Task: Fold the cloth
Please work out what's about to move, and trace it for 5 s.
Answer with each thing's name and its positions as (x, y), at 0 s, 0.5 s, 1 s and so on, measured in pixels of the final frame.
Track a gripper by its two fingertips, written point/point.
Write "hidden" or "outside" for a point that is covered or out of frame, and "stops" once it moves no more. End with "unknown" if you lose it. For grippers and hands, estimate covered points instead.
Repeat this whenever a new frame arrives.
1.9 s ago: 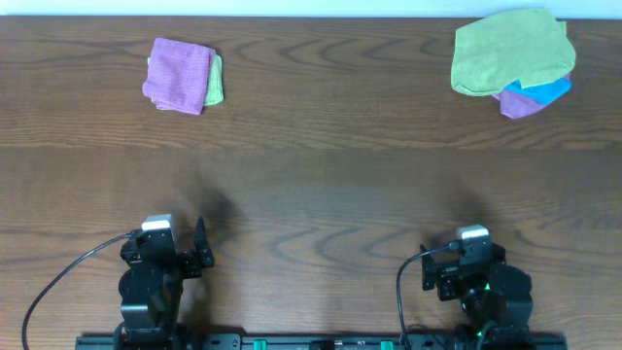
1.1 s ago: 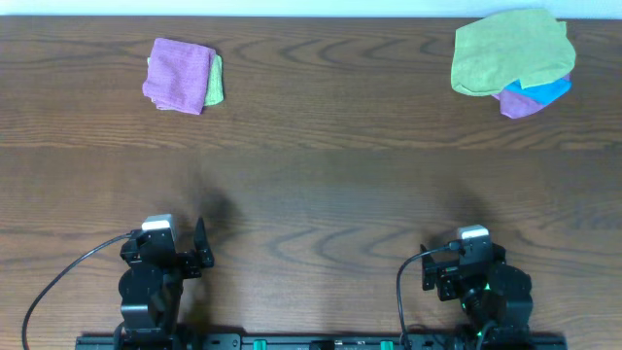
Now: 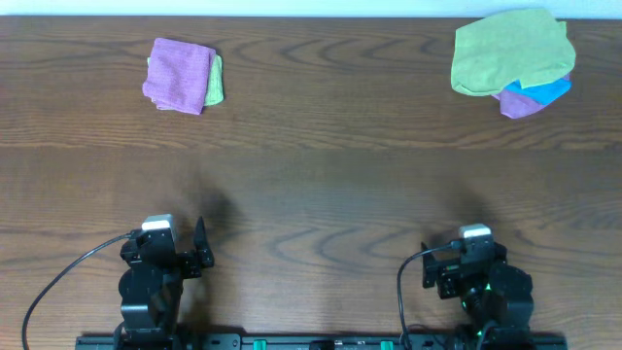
green cloth: (511, 52) (511, 52) (511, 52) (511, 52) (511, 52) (511, 52) (511, 52) (511, 52) (506, 54) (503, 74) (440, 137)
robot's right gripper: (423, 244)/(472, 236) (459, 201)/(512, 207) (503, 103)/(558, 116) (530, 56)/(580, 72) (521, 56)/(565, 71) (529, 42)/(566, 62) (526, 52)/(553, 75) (539, 59)/(539, 59) (544, 51)/(544, 51) (519, 61)/(519, 61) (435, 99)/(435, 99)

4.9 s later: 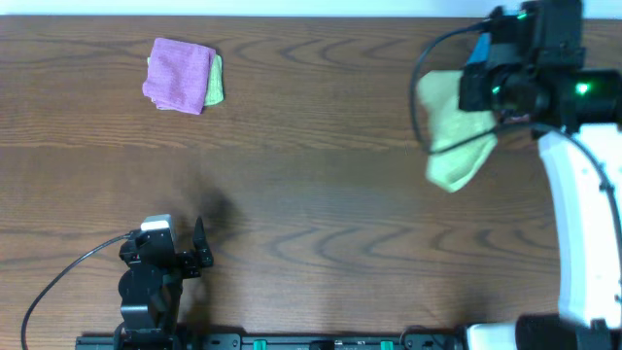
green cloth: (460, 127) (359, 175) (346, 170) (334, 164) (328, 162) stops
robot's left gripper: (150, 225)/(199, 219) (150, 225)/(199, 219) (150, 225)/(199, 219) (150, 225)/(199, 219) (150, 225)/(199, 219) (151, 225)/(199, 218) (169, 225)/(212, 218) (176, 225)/(217, 218) (189, 207)/(227, 192) (222, 196)/(250, 170) (242, 203)/(264, 173)
robot's right gripper: (458, 86)/(458, 86) (344, 148)/(344, 148) (312, 146)/(312, 146) (365, 125)/(410, 110) (385, 144)/(429, 138) (374, 195)/(408, 196) (374, 191)/(402, 197) (374, 189)/(397, 199) (371, 184)/(391, 193) (376, 189)/(378, 190) (377, 190)/(377, 190)

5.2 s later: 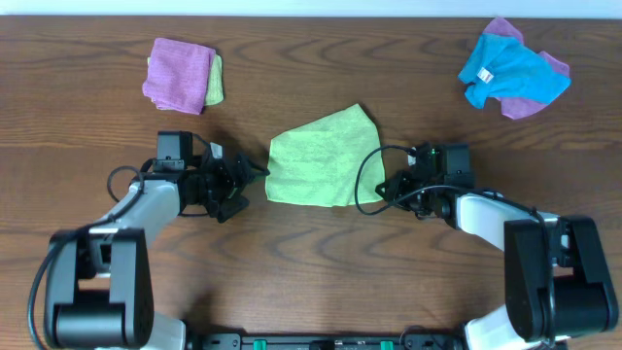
green cloth: (328, 161) (328, 161) (328, 160) (329, 159) (338, 132) (334, 115) (336, 101) (332, 92) (334, 94) (328, 119) (322, 143)
robot's left gripper: (248, 202)/(268, 172) (272, 194)/(290, 168) (284, 188)/(286, 186) (288, 181)/(288, 181) (293, 95)/(294, 95) (273, 66)/(273, 66) (269, 53)/(269, 53) (266, 35)/(266, 34) (269, 70)/(269, 70) (263, 134)/(263, 134) (259, 173)/(259, 173)
robot's right gripper: (377, 190)/(377, 190) (377, 190)/(377, 190) (376, 190)/(376, 190) (377, 190)/(377, 190) (395, 145)/(395, 145) (425, 112)/(425, 112) (429, 88)/(429, 88) (420, 43)/(420, 43) (413, 71)/(413, 71) (404, 136)/(404, 136) (398, 182)/(398, 182)

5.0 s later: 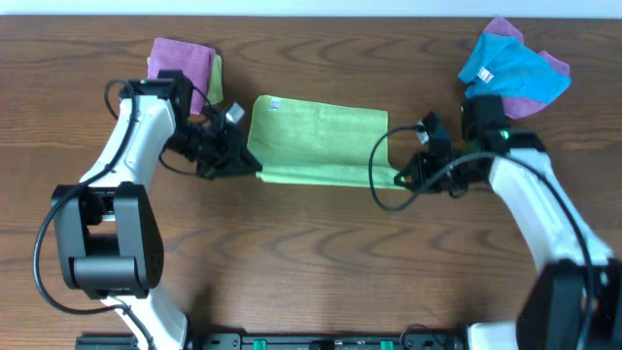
green cloth: (322, 143) (327, 182) (325, 188) (323, 178) (322, 167) (321, 163) stops
robot's left gripper: (259, 173)/(259, 173) (262, 230)/(263, 230) (262, 221)/(262, 221) (261, 169)/(261, 168) (260, 147)/(260, 147) (264, 150)/(264, 149) (243, 154)/(256, 138) (246, 129)/(252, 121) (273, 146)/(273, 146) (260, 158)/(261, 157) (258, 162)/(259, 161)
robot's right gripper: (398, 182)/(398, 182) (400, 235)/(400, 235) (401, 221)/(401, 221) (399, 177)/(399, 177) (390, 166)/(390, 166) (392, 164)/(392, 164) (398, 162)/(409, 163) (398, 156)/(419, 160) (393, 166)/(416, 178) (382, 162)/(401, 178) (374, 162)/(393, 177)

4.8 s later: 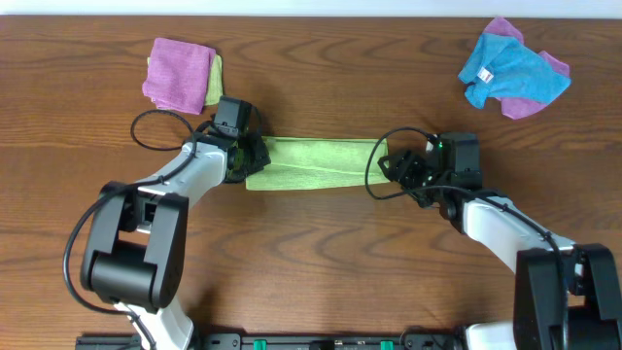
green cloth: (318, 163) (318, 163) (318, 163) (313, 162) (307, 160) (298, 158) (289, 159) (285, 161) (279, 162) (266, 162) (262, 165)
robot's left gripper: (258, 162)/(259, 162) (258, 162)/(259, 161) (258, 162)/(259, 162) (260, 164)/(261, 163) (262, 165)/(262, 165) (262, 165)/(262, 165) (262, 166)/(263, 165) (266, 160)/(266, 160) (244, 143)/(244, 143) (229, 135)/(229, 135) (216, 134)/(217, 134)
robot's right gripper: (379, 160)/(398, 176) (372, 165)/(391, 181) (369, 166)/(388, 182) (370, 158)/(370, 158) (355, 141)/(355, 141) (314, 142)/(314, 142) (288, 155)/(288, 155) (285, 163)/(285, 163) (281, 162)/(281, 162) (269, 154)/(269, 154) (248, 176)/(257, 171)

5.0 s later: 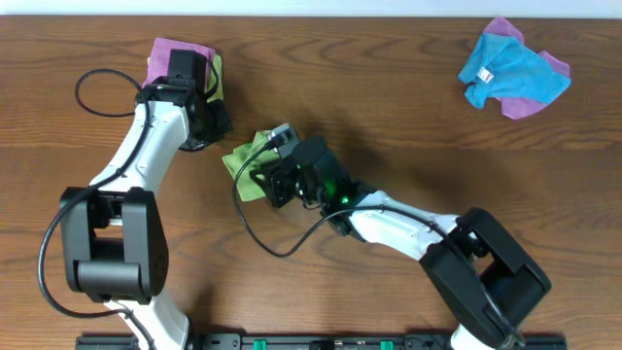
robot's left gripper: (217, 134)/(217, 134) (215, 134)/(217, 133) (178, 147)/(215, 124) (191, 161)/(224, 134) (199, 173)/(231, 144) (202, 179)/(234, 150) (184, 173)/(224, 151) (169, 179)/(213, 159) (211, 215)/(242, 190) (236, 209)/(256, 181) (248, 195)/(262, 169)
robot's right gripper: (249, 175)/(258, 170) (243, 185)/(253, 178) (275, 164)/(305, 150) (358, 174)/(402, 161) (398, 241)/(442, 234) (411, 256)/(454, 252) stops

